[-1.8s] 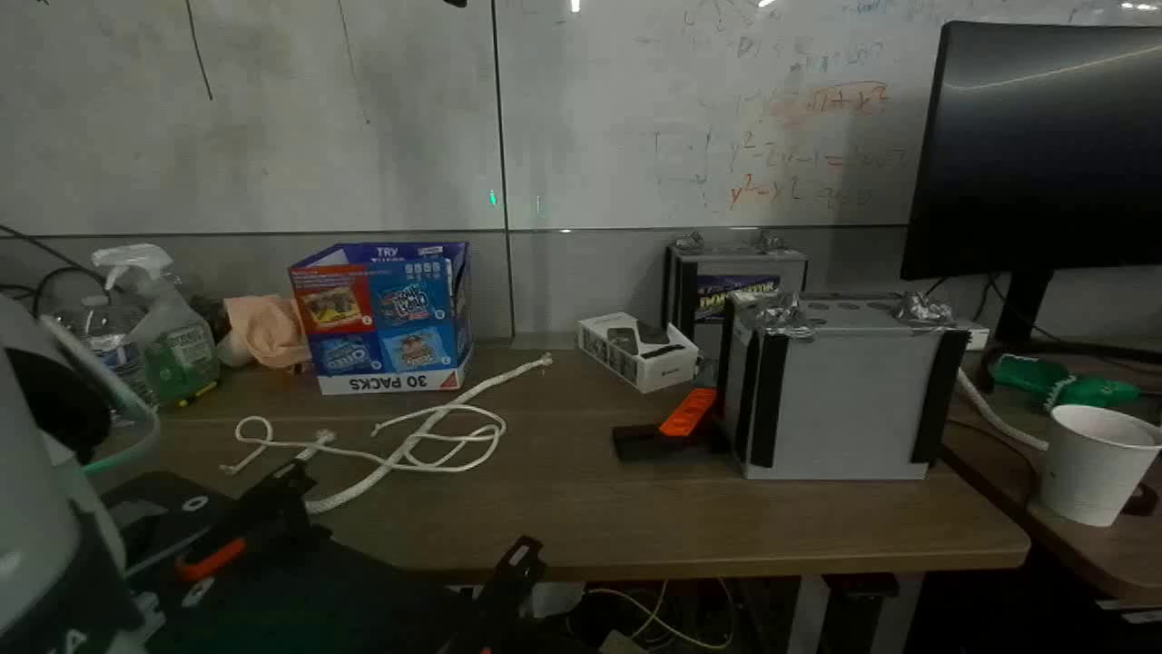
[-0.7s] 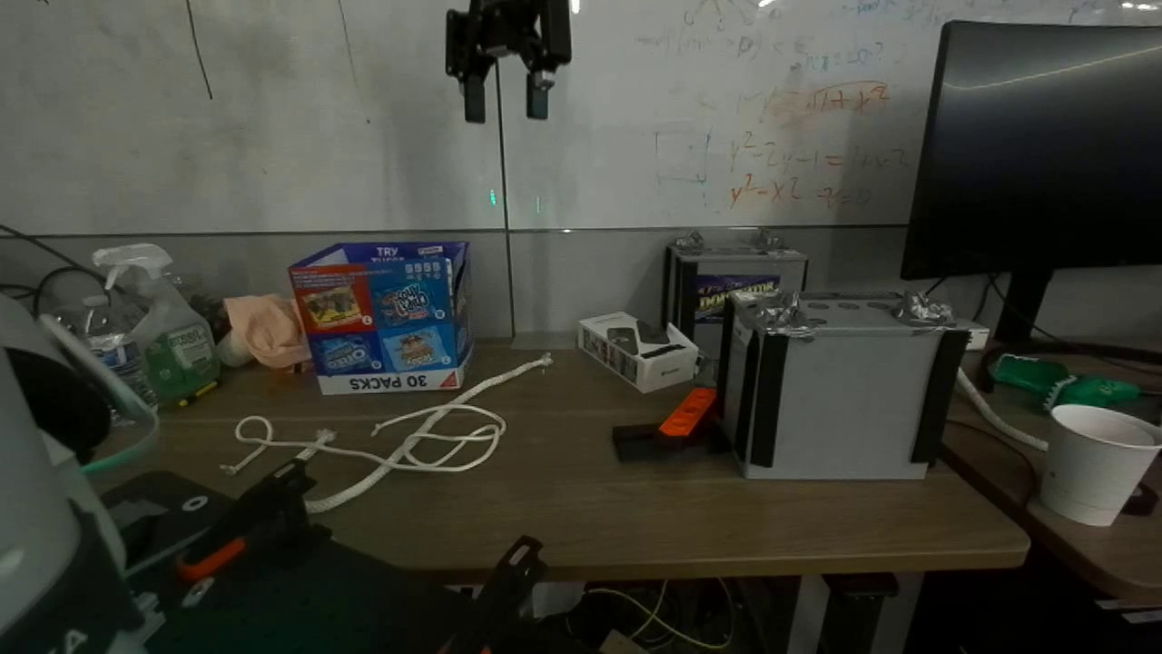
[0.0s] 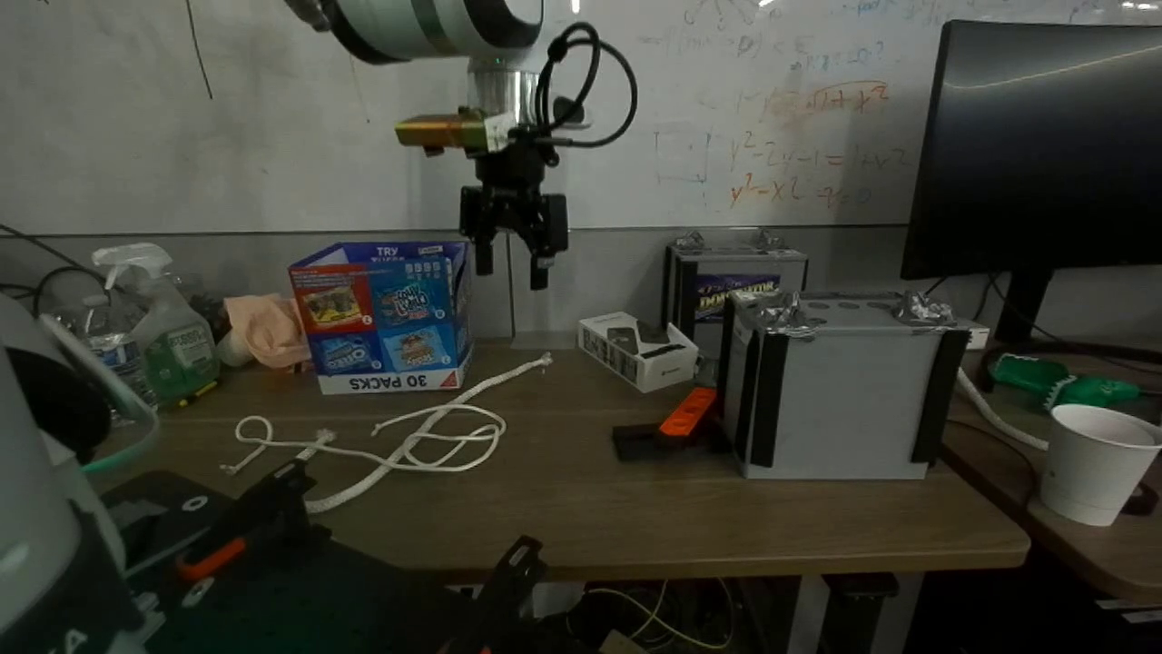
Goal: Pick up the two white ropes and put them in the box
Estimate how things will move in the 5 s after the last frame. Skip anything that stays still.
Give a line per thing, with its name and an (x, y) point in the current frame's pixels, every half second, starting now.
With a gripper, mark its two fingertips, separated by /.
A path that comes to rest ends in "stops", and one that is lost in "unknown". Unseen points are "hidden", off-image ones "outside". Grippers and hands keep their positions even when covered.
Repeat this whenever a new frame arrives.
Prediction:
gripper: (538, 289)/(487, 278) (512, 378)/(464, 358) (486, 413)/(442, 391) (476, 421)/(441, 395) (485, 443)/(451, 417) (474, 459)/(441, 434) (470, 462)/(438, 436) (475, 459)/(443, 433) (479, 458)/(448, 432) (481, 461)/(450, 435) (477, 460)/(455, 441)

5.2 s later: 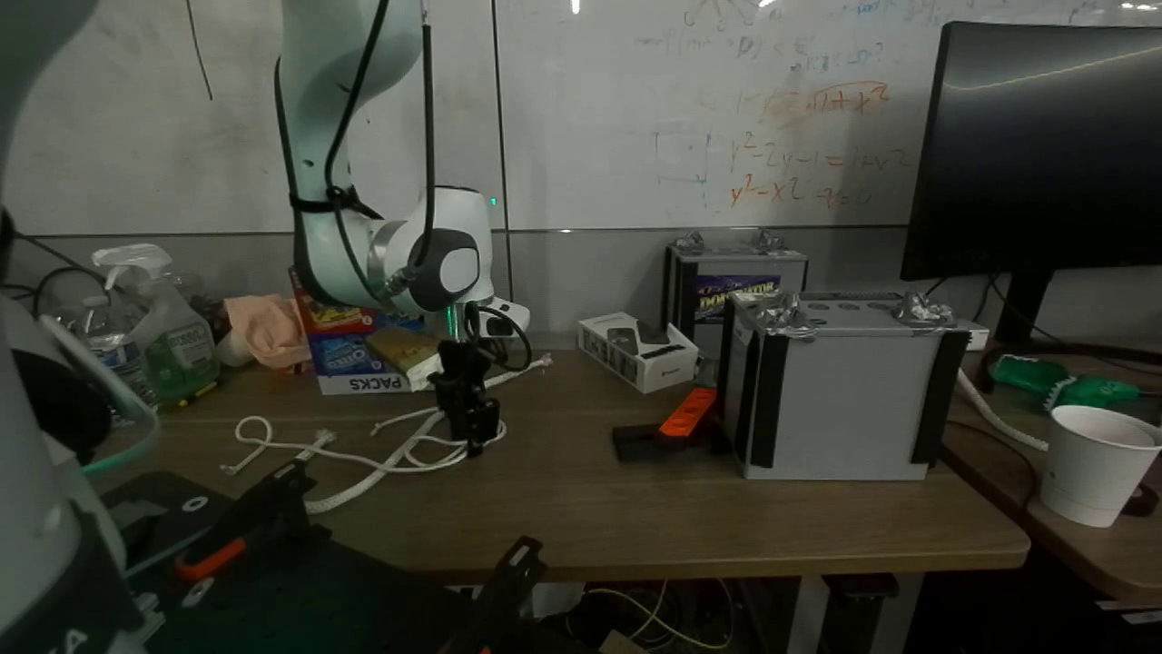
thin white rope: (392, 441) (394, 438) (385, 405) (378, 320) (348, 226) (345, 154) (341, 82) (404, 95) (396, 98) (378, 128) (359, 159)
gripper: (475, 457)/(460, 444) (476, 451)/(472, 447) (492, 373)/(488, 370) (435, 248)/(430, 246) (344, 95)/(339, 94) outside outside outside outside (387, 18)/(384, 17) (357, 69)/(354, 68)

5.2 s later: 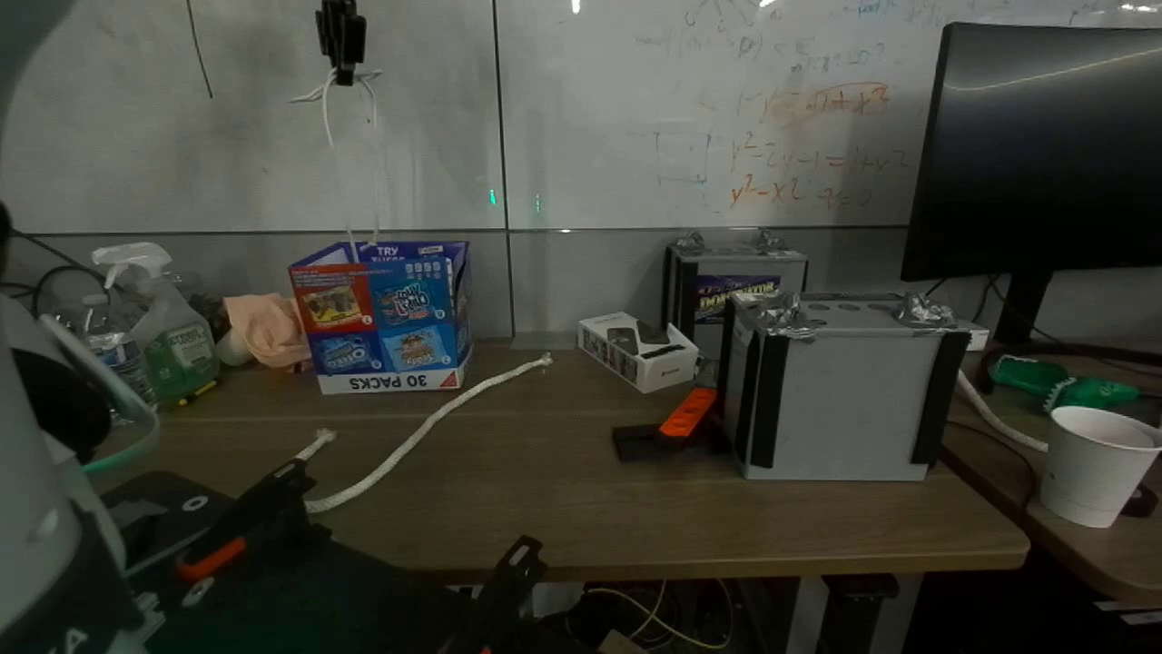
thin white rope: (352, 171) (358, 184) (368, 195) (374, 200) hidden hidden hidden hidden hidden hidden hidden
gripper: (347, 90)/(344, 89) (350, 114)/(347, 113) (364, 140)/(362, 139) (373, 143)/(366, 140) (386, 135)/(369, 132) (393, 149)/(369, 152) (440, 228)/(391, 236) (467, 305)/(411, 304) (459, 372)/(402, 366) (458, 400)/(404, 389) (454, 412)/(407, 397)

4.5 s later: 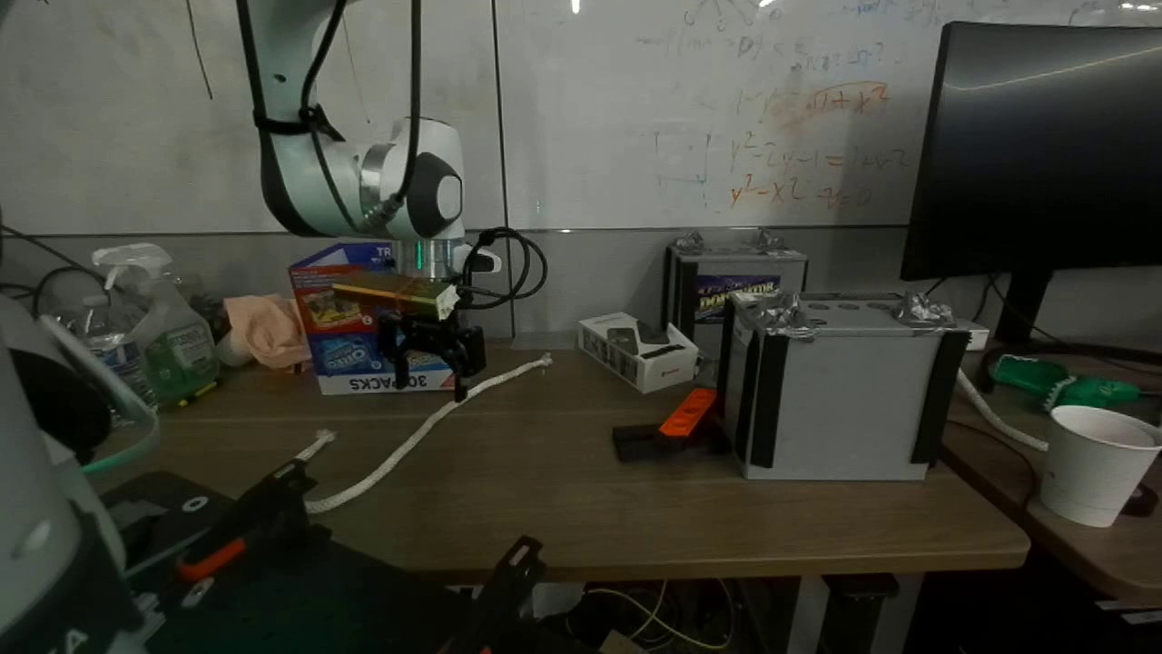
thick white rope: (403, 445) (403, 445) (403, 445) (403, 445) (403, 445) (405, 444) (405, 430) (405, 368) (385, 258) (326, 133) (314, 75)
gripper: (459, 399)/(404, 389) (455, 411)/(408, 395) (449, 435)/(406, 418) (457, 435)/(415, 419) (456, 436)/(421, 423) (446, 433)/(434, 428) (448, 415)/(443, 413) (435, 318)/(429, 316) (378, 190)/(373, 188) (303, 23)/(298, 21) outside

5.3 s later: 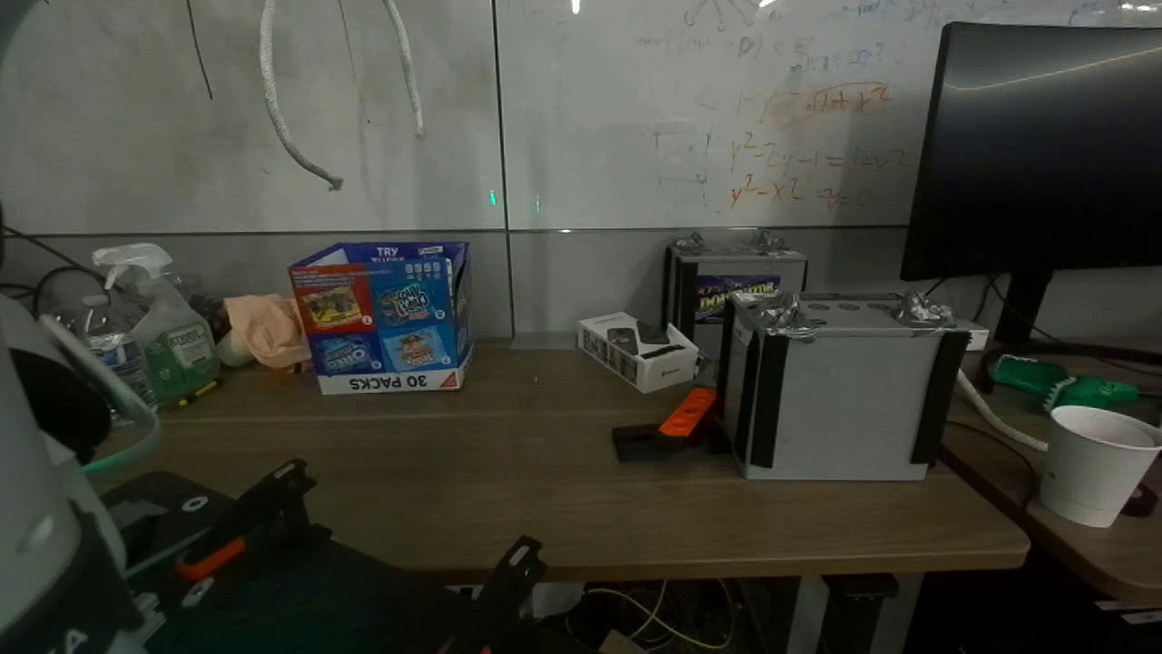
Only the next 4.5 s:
thick white rope: (332, 74) (331, 107) (330, 140) (327, 181) (336, 202) hidden hidden hidden hidden hidden
gripper: outside (344, 25)/(344, 23) (337, 62)/(337, 60) (335, 100)/(336, 98) (341, 114)/(342, 110) (338, 110)/(335, 103) (301, 11)/(274, 36) outside outside outside

